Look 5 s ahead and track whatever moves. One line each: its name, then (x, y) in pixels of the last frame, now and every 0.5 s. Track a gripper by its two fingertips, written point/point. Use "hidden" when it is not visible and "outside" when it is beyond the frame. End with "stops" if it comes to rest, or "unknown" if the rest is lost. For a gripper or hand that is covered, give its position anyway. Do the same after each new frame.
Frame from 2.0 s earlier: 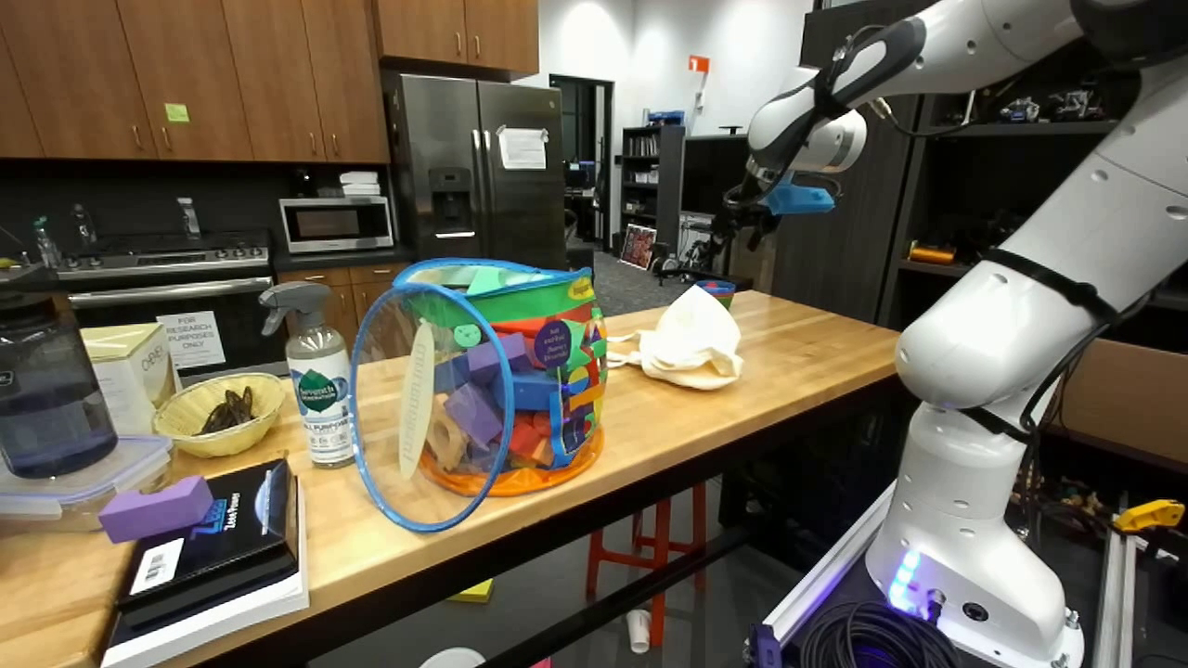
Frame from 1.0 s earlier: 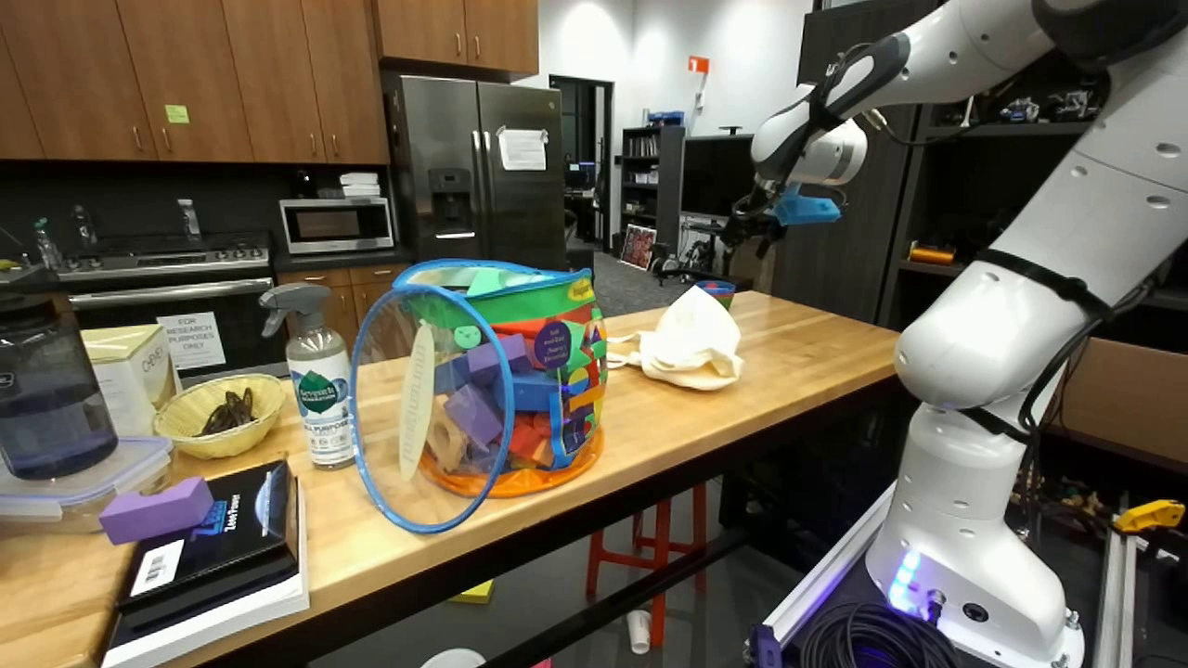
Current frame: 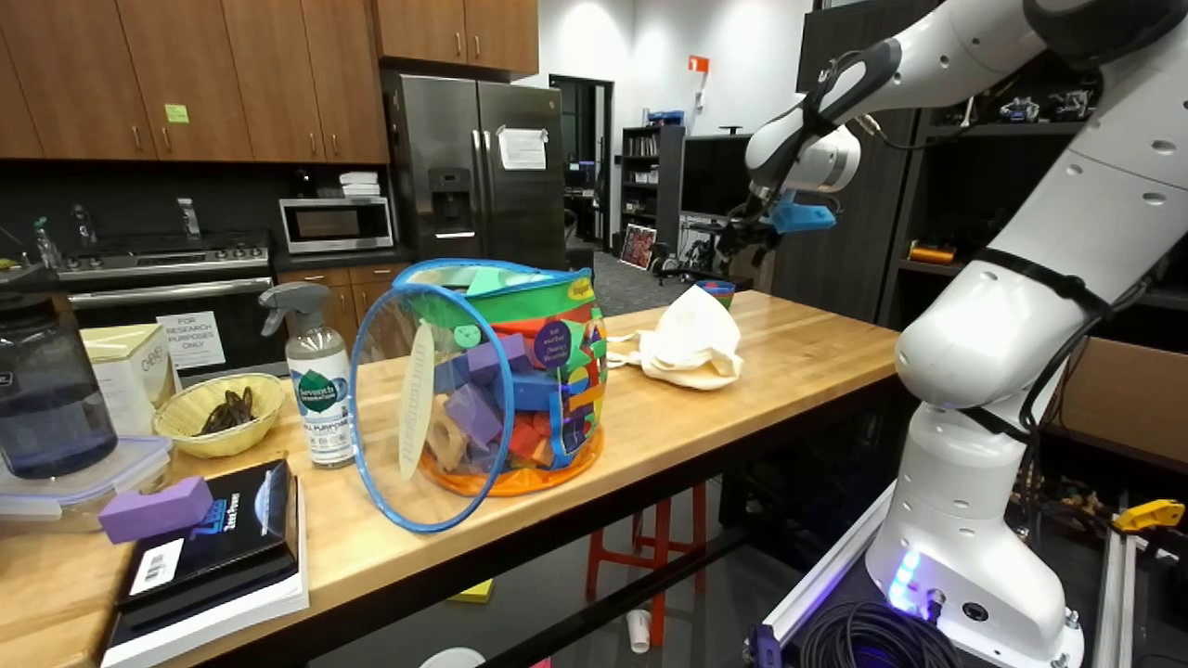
gripper: (753, 267)/(724, 271) (749, 269)/(719, 274) (746, 277)/(716, 283) (745, 279)/(715, 284) (745, 279)/(715, 284) (745, 279)/(715, 284) (745, 279)/(715, 284) (744, 280)/(714, 286) (736, 287)/(708, 295) (719, 291)/(693, 301) (704, 294)/(680, 303)

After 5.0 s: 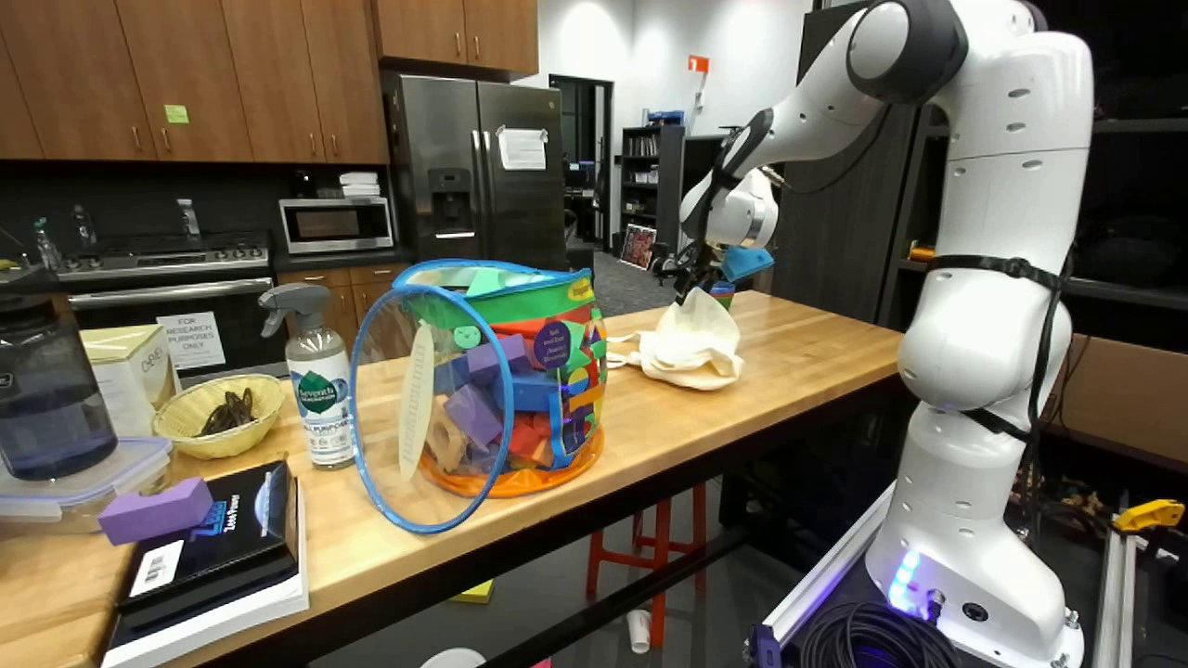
cream cloth tote bag: (689, 343) (689, 345) (689, 345) (689, 345) (689, 345) (689, 347) (687, 344) (696, 333) (715, 321) (707, 320) (673, 321)
gripper: (704, 294)/(680, 303) (696, 307)/(674, 318) (696, 307)/(674, 318) (696, 307)/(674, 318) (696, 307)/(674, 318) (693, 312)/(679, 318) (684, 304)/(683, 305) (696, 288)/(695, 289) (731, 272)/(730, 273) (719, 275)/(718, 276) (669, 272)/(668, 272)

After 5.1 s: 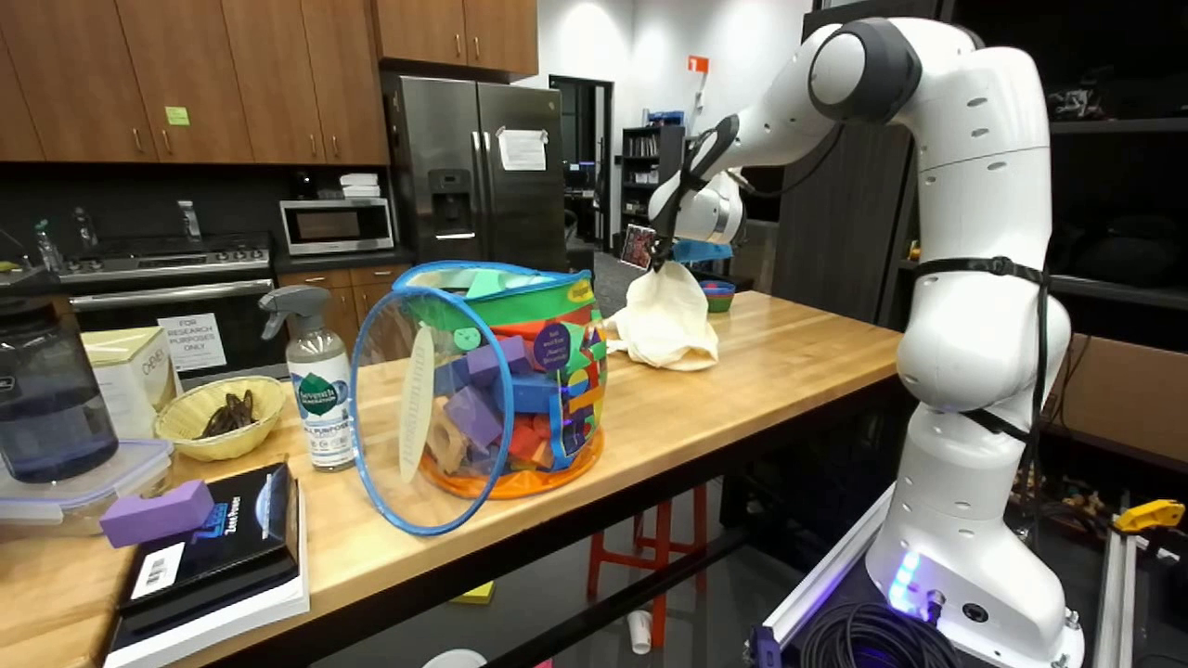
cream cloth tote bag: (663, 321) (648, 320) (638, 328) (634, 339) (639, 353) (646, 368) (655, 379) (664, 380) (689, 367) (725, 354) (755, 345)
gripper: (658, 267)/(656, 268) (622, 266)/(621, 266) (603, 275)/(602, 275) (587, 282)/(586, 282) (589, 294)/(587, 294) (599, 315)/(597, 315) (637, 330)/(635, 330) (677, 339)/(675, 339) (715, 331)/(713, 331) (757, 324)/(756, 324) (792, 318)/(790, 318)

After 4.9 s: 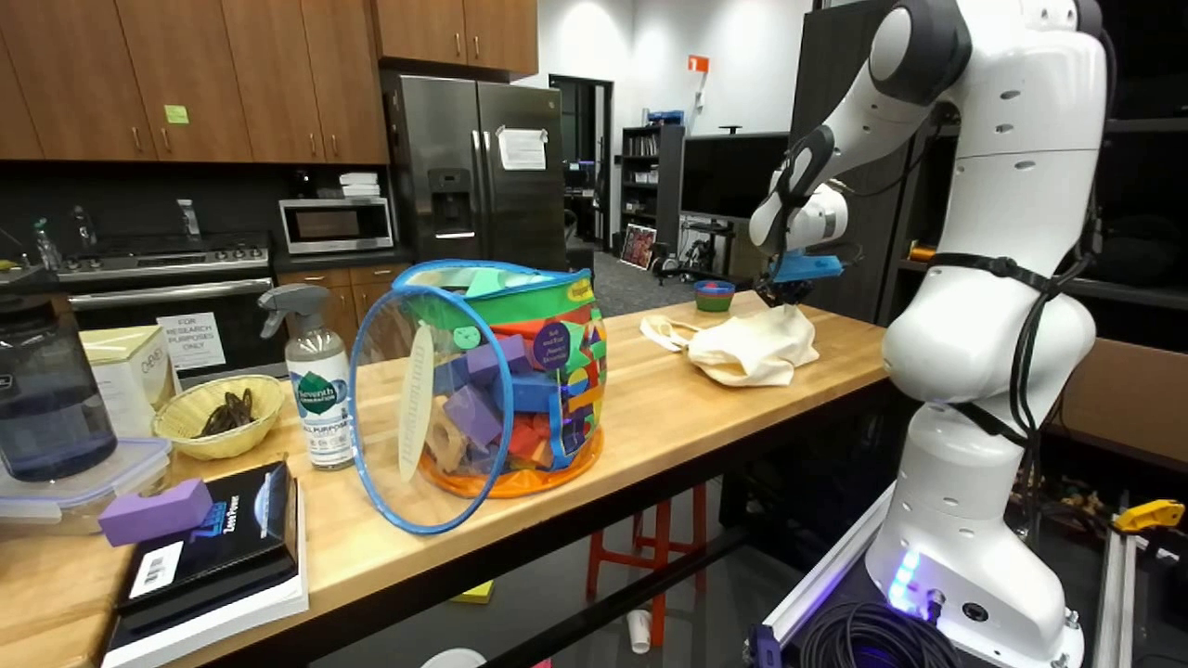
cream cloth tote bag: (750, 347) (766, 339) (756, 334) (739, 327) (719, 320) (695, 314) (667, 309) (636, 307) (607, 309) (581, 312) (583, 323)
gripper: (783, 319)/(781, 319) (798, 310)/(796, 310) (769, 301)/(767, 301) (734, 293)/(733, 294) (709, 286)/(707, 287) (682, 276)/(680, 276) (646, 263)/(644, 264) (606, 259)/(605, 260) (575, 256)/(573, 257) (545, 254)/(544, 255) (535, 268)/(534, 268)

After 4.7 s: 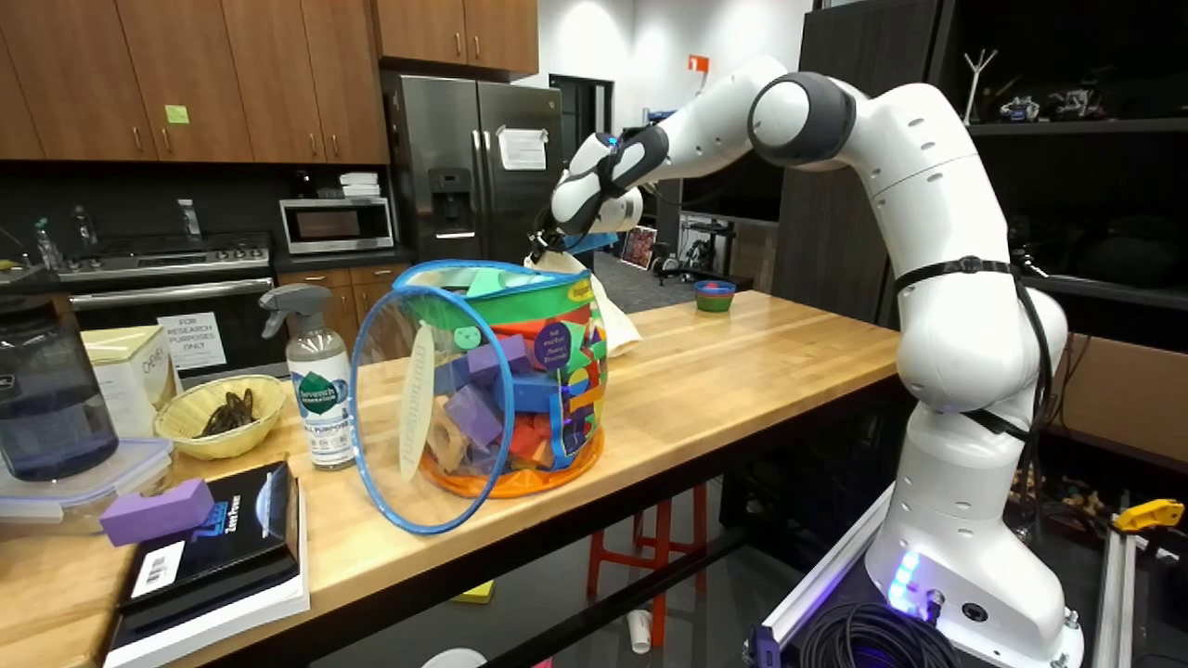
cream cloth tote bag: (570, 314) (594, 331) (619, 348) (641, 366) (654, 380) (662, 387) (666, 383) (673, 377) (687, 370) (700, 363) (711, 355)
gripper: (536, 257)/(535, 257) (546, 277)/(544, 277) (580, 294)/(578, 295) (598, 318)/(597, 319) (629, 338)/(627, 339) (662, 344)/(661, 345) (672, 340)/(670, 340) (685, 335)/(683, 336) (702, 336)/(701, 336) (727, 334)/(725, 334) (742, 331)/(741, 332)

